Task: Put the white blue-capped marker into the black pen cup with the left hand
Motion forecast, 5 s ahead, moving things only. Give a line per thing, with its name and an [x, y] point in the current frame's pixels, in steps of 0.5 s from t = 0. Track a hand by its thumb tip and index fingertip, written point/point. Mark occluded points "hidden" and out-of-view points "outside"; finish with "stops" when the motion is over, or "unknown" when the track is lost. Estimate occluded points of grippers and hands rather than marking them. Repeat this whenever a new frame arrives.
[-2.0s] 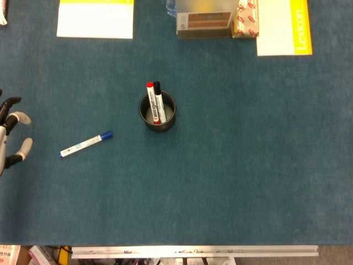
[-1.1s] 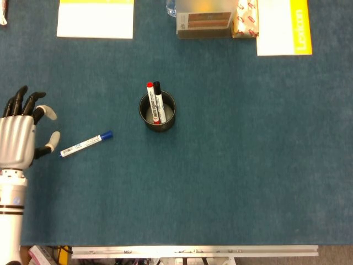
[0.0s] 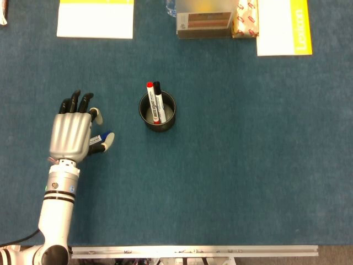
white marker with blue cap: [86, 144] [86, 144] [86, 144] [86, 144] [86, 144] [86, 144] [87, 146] [88, 147] [89, 148] [92, 146] [100, 127]
left robot hand: [112, 133]/[100, 124] [111, 142]/[99, 133] [108, 142]/[96, 134] [105, 141]/[93, 134] [106, 144]/[94, 136] [100, 146]/[91, 137] [99, 147]/[91, 140] [98, 147]/[91, 142] [98, 145]/[90, 142] [101, 143]/[93, 141] [109, 124]/[100, 121]

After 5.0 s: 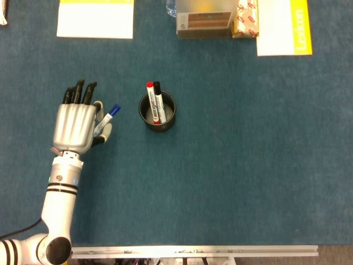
white marker with blue cap: [100, 127] [124, 113] [130, 98] [143, 90] [154, 81] [163, 82] [167, 85] [166, 88] [170, 87] [166, 89] [163, 92]
left robot hand: [109, 124]/[100, 121] [133, 112]/[124, 109] [140, 98]/[131, 94] [154, 88]/[147, 83] [166, 78]/[158, 74] [172, 78]/[165, 74] [176, 80]/[169, 77] [176, 83]/[170, 80] [176, 83]/[169, 80] [172, 82]/[168, 78] [171, 83]/[168, 77]

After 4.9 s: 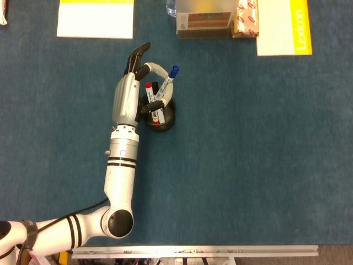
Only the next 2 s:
white marker with blue cap: [163, 90] [163, 102] stops
left robot hand: [171, 83]/[168, 78] [171, 83]/[168, 76] [163, 88]/[161, 78] [110, 109]/[112, 100] [51, 127]/[53, 118]

